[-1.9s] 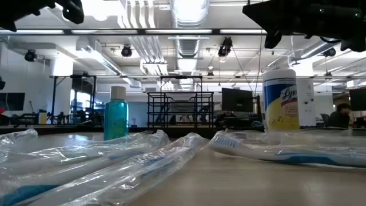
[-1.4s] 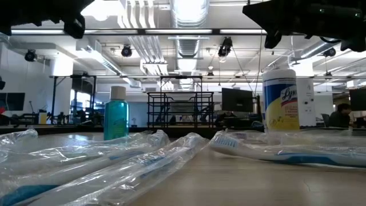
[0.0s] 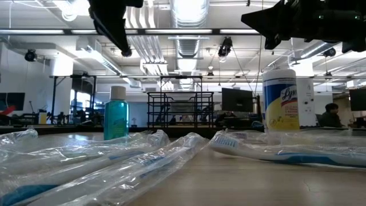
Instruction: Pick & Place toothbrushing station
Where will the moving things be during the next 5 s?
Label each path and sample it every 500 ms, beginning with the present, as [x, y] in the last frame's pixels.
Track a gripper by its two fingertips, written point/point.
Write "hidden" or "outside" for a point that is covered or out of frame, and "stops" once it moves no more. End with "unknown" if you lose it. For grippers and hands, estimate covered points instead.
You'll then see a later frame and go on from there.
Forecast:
blue mouthwash bottle: [117, 116] [117, 116] [117, 116] [117, 116] [117, 116] [117, 116] [116, 116] [115, 116] [132, 97] [154, 73] [169, 65]
robot's left gripper: [125, 51]/[125, 48] [123, 70]/[123, 62] [122, 85]/[126, 78] [122, 83]/[117, 76] [116, 87]/[117, 78] [117, 98]/[118, 94] [118, 100]/[118, 96] [118, 99]/[117, 98] [117, 75]/[114, 74] [155, 27]/[151, 26] [166, 57]/[162, 57]

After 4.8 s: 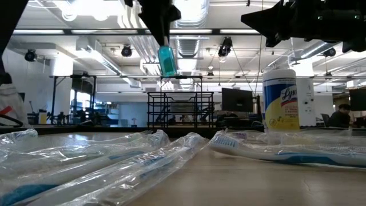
blue mouthwash bottle: [166, 58] [173, 74] [180, 84] [177, 95] [174, 111] [180, 114] stops
robot's left gripper: [163, 46]/[159, 46] [173, 63]/[169, 63] [177, 69]/[172, 69] [175, 82]/[170, 82] [173, 95]/[168, 95] [180, 95]/[172, 96] [179, 96]/[171, 97] [182, 89]/[174, 90] [157, 34]/[152, 31] [111, 5]/[111, 5] [96, 27]/[96, 27]
robot's right gripper: [241, 18]/[241, 18] [241, 18]/[241, 18] [241, 18]/[241, 18] [241, 18]/[241, 18] [241, 18]/[241, 18] [241, 18]/[241, 18] [241, 18]/[241, 18] [241, 17]/[241, 18] [241, 18]/[241, 18] [241, 18]/[241, 18] [243, 9]/[243, 9]

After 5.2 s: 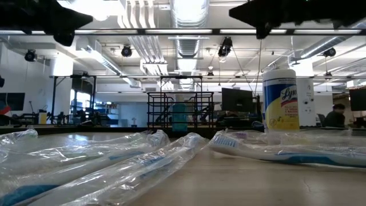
robot's left gripper: [93, 25]/[93, 24] [92, 19]/[91, 18] [91, 17]/[90, 16] [90, 24]/[89, 23] [88, 29]/[88, 28] stops
robot's right gripper: [228, 13]/[228, 13] outside outside outside outside outside/[319, 2] outside/[326, 9] outside/[333, 28] outside/[345, 31] outside outside

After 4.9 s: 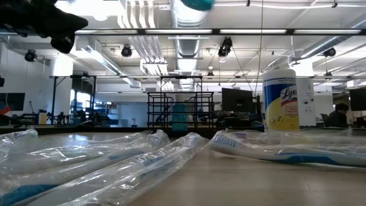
blue mouthwash bottle: [197, 1] [193, 32] [188, 62] [188, 73] [188, 79] [188, 85] [188, 94] [188, 105] [186, 106] [186, 112] [185, 114]
robot's right gripper: outside [199, 12]/[197, 14] [192, 51]/[189, 51] [188, 50]/[185, 50] [189, 66]/[186, 66] [190, 69]/[186, 70] [189, 77]/[185, 78] [188, 88]/[184, 88] [187, 92]/[184, 93] [187, 96]/[184, 97] [183, 102]/[180, 102]

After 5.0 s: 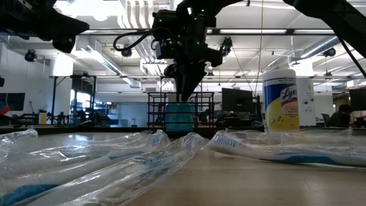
wrapped purple toothbrush: [289, 137] [289, 137] [289, 137] [289, 137] [289, 137] [289, 137] [289, 137] [287, 137] [264, 100] [213, 9] [206, 32]
robot's right gripper: [183, 102]/[180, 102] [185, 98]/[179, 99] [186, 69]/[181, 71] outside [249, 44]/[249, 45] [268, 103]/[269, 105] [277, 141]/[277, 141] [277, 146]/[276, 145] [252, 98]/[252, 98] outside [205, 27]/[205, 27]

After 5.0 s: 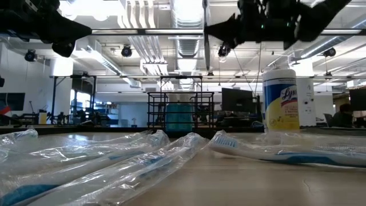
wrapped purple toothbrush: [206, 32] [199, 56] [199, 62] [198, 77] [198, 89] [200, 93] stops
robot's right gripper: [205, 27]/[205, 27] [198, 50]/[198, 51] [198, 60]/[198, 60] [196, 74]/[196, 74] [196, 83]/[196, 84] [196, 81]/[195, 84] [211, 34]/[208, 42] [252, 38]/[251, 41] [287, 73]/[287, 73] [311, 88]/[311, 89] [314, 99]/[309, 103]

